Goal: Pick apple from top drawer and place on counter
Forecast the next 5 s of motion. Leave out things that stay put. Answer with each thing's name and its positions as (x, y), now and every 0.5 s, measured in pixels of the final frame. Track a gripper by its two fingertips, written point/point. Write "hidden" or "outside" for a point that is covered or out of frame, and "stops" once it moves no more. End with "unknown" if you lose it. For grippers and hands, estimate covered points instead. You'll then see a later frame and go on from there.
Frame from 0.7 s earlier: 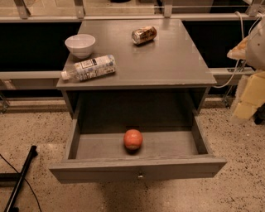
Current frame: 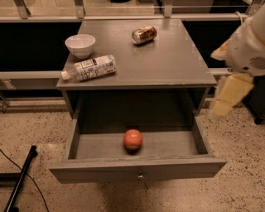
robot gripper: (213, 117)/(212, 56) (190, 117)/(192, 58) (175, 121)/(177, 66) (163, 129)/(165, 77) (147, 138)/(152, 91) (139, 143)/(145, 102) (132, 148)/(137, 111) (127, 151)/(131, 118) (125, 149)/(129, 123) (128, 150)/(133, 126) (131, 146)/(137, 125)

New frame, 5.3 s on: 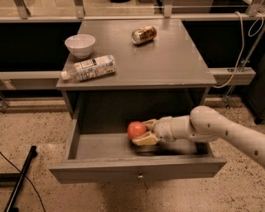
red apple: (137, 131) (143, 119) (149, 107) (154, 89) (157, 73) (153, 71) (150, 68) (148, 66) (147, 66) (148, 65) (149, 68)
robot gripper: (134, 142)/(140, 124) (139, 131)/(147, 112) (145, 121)/(154, 101) (151, 102)/(158, 80) (155, 86)/(161, 64) (151, 83)/(158, 63) (148, 79)/(154, 61) (145, 77)/(152, 60) (144, 77)/(152, 60) (145, 77)/(153, 58) (146, 83)/(158, 54)

